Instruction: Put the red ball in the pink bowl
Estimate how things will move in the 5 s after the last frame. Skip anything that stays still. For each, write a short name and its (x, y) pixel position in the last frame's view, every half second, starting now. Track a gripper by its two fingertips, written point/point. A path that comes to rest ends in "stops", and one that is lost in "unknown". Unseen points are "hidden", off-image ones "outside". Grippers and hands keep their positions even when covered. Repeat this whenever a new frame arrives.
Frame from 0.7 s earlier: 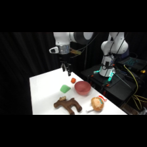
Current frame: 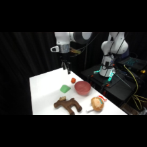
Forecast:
red-orange ball: (73, 80) (73, 80) (73, 80) (73, 80) (73, 81) (73, 81) (73, 81) (72, 81) (71, 74) (77, 76) (84, 79)
gripper: (64, 70)/(69, 74) (66, 68)/(69, 71) (67, 69)/(69, 73) (71, 72)/(72, 76) (72, 74)/(73, 78) (73, 76)/(74, 80) (71, 81)/(71, 82) (71, 81)/(71, 81) (70, 74)/(70, 74) (74, 75)/(74, 75) (82, 79)/(83, 79)

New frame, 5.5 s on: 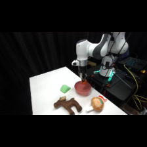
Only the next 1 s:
red-orange ball: (84, 82) (84, 87) (83, 89)
gripper: (83, 81)/(83, 82) (82, 82)/(84, 83) (78, 79)/(84, 83)

